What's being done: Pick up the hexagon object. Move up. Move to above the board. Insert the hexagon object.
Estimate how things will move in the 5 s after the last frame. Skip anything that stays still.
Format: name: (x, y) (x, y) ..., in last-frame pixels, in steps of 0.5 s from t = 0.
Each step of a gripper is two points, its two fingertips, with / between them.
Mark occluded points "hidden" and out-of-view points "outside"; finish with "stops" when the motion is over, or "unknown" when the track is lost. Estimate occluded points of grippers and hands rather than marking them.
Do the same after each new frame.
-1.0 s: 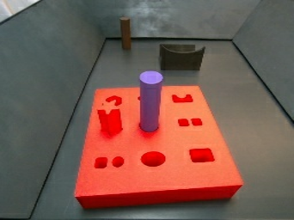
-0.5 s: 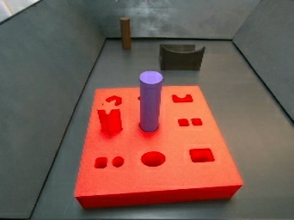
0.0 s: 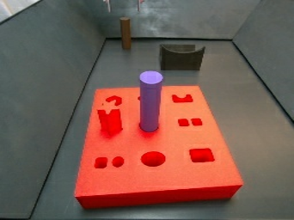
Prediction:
brown hexagonal peg: (125, 34) (125, 34) (125, 34) (125, 34) (126, 34) (126, 26) (124, 17) (113, 3) (111, 2) (109, 1) (107, 0)
gripper: (138, 12)/(113, 13) (137, 20)/(114, 22) (137, 26)/(114, 29) (130, 26)/(120, 27) (131, 27)/(120, 28) (131, 19)/(121, 21) (129, 10)/(118, 11) outside outside outside outside

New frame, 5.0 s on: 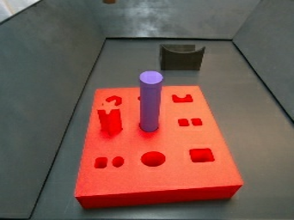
brown hexagonal peg: (107, 0) (115, 0) (129, 0) (132, 0) (102, 3) (89, 23) (81, 36) (76, 55) (89, 67) (105, 79) (113, 80)
gripper: outside outside outside outside outside (102, 10)/(80, 8) (93, 27)/(73, 25) (88, 48)/(69, 46) (100, 59)/(81, 57) (117, 71)/(97, 70) (127, 71)/(107, 70)

